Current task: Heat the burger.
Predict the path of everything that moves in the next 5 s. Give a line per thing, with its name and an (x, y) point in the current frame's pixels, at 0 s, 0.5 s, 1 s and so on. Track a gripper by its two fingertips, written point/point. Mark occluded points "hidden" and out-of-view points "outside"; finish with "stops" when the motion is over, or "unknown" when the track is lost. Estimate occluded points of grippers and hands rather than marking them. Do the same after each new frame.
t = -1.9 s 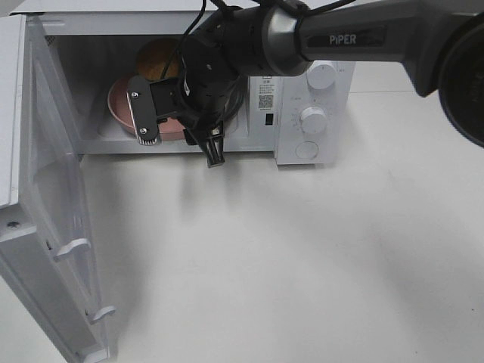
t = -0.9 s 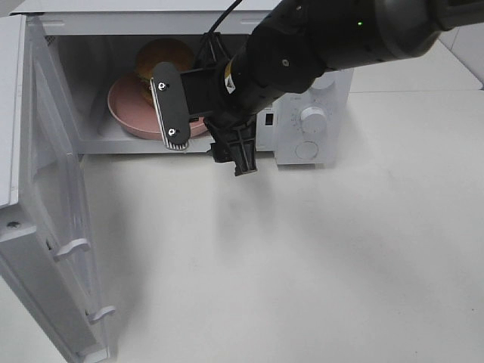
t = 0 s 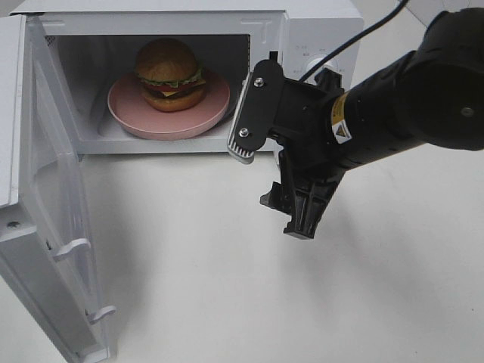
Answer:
right gripper: (265, 200)/(275, 136) (332, 242)/(338, 205) (396, 273)/(405, 244) (450, 300)/(462, 282) outside outside outside outside outside outside outside

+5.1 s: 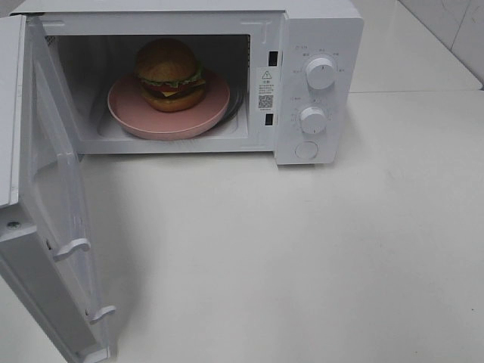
white microwave door: (48, 180) (48, 180) (48, 180) (50, 180) (56, 178) (88, 155) (138, 117) (157, 100) (157, 99) (157, 96) (157, 93)
left gripper: outside outside outside outside outside outside (123, 87)/(128, 96) (149, 77)/(154, 85) (192, 59)/(197, 66) (233, 52)/(238, 59) (252, 46)/(257, 53)

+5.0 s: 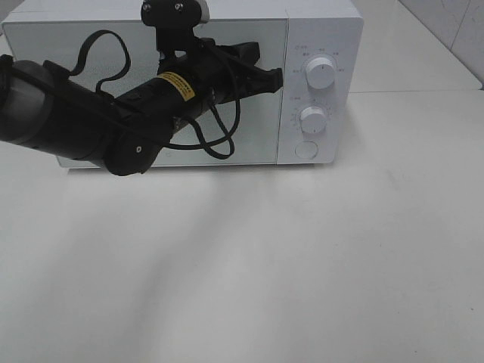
left gripper: (253, 46)/(258, 53) (255, 71)/(261, 76) (229, 129)/(236, 134) (187, 180)/(193, 185) (123, 217)/(129, 222) (6, 218)/(13, 221) outside outside outside outside outside

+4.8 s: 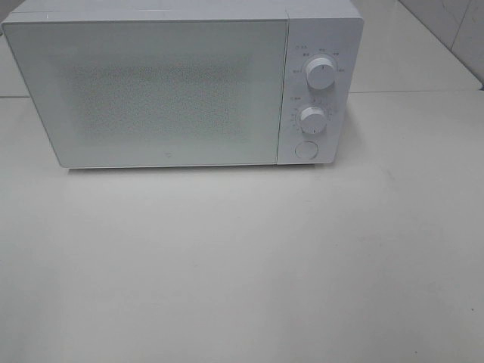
right gripper: outside outside outside outside (458, 107)/(470, 97) (430, 114)/(457, 106) (396, 122)/(440, 118) (361, 130)/(423, 130) (326, 127)/(387, 127) (303, 120)/(360, 120) (296, 110)/(348, 110)

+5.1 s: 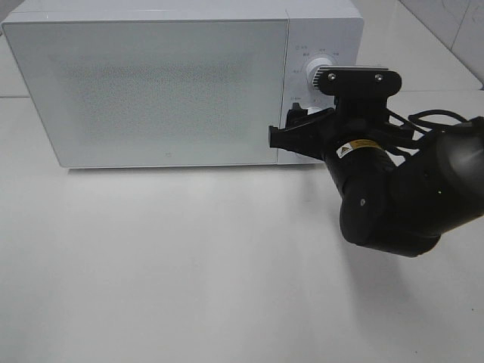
right gripper: (295, 108)/(346, 108) (290, 114)/(336, 114) (293, 117)/(332, 117) (297, 118)/(328, 118) (300, 116)/(325, 122) (304, 111)/(321, 128) (310, 107)/(315, 132) (315, 107)/(310, 132) stops

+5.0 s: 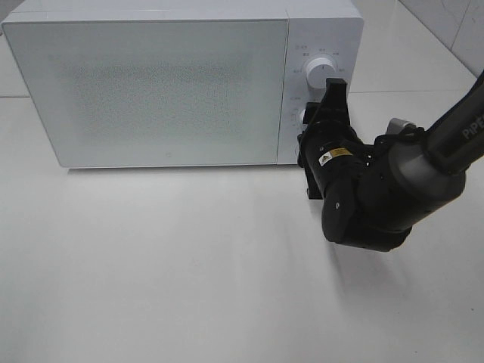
right gripper: (312, 107)/(310, 135) (312, 97)/(309, 154) (306, 132)/(333, 180) (330, 146)/(354, 144) (370, 166)/(392, 129) (408, 183)/(431, 138) outside outside outside outside outside

